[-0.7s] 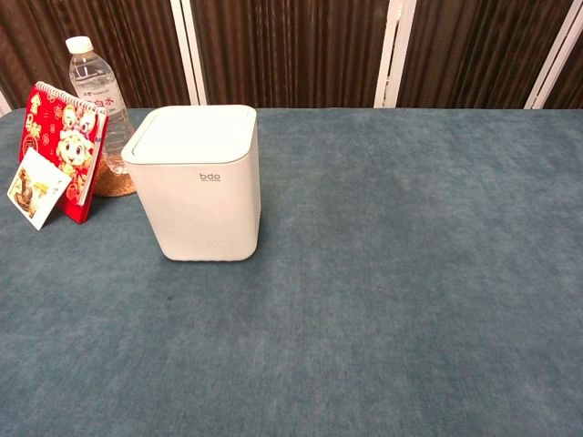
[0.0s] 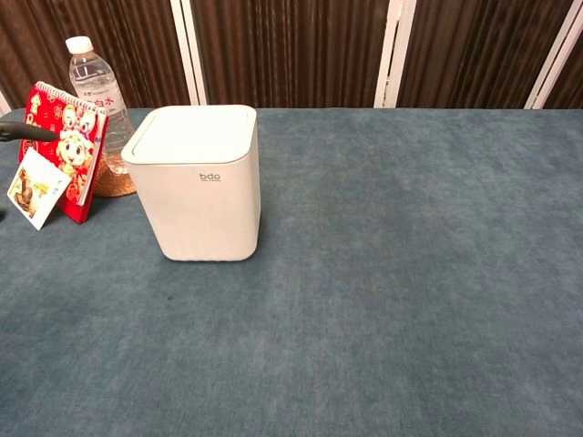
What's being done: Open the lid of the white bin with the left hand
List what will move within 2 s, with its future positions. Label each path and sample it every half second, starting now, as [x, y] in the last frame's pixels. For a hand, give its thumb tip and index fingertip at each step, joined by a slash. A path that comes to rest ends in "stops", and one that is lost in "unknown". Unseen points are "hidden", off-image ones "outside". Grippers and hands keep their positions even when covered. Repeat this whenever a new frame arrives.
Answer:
white bin lid: [193, 133] [193, 133] [194, 135] [195, 137] [196, 86]
left robot hand: [3, 214]/[57, 137] [123, 176]/[155, 123] [156, 202]/[185, 143] [162, 205]/[194, 143] [46, 199]/[82, 111]

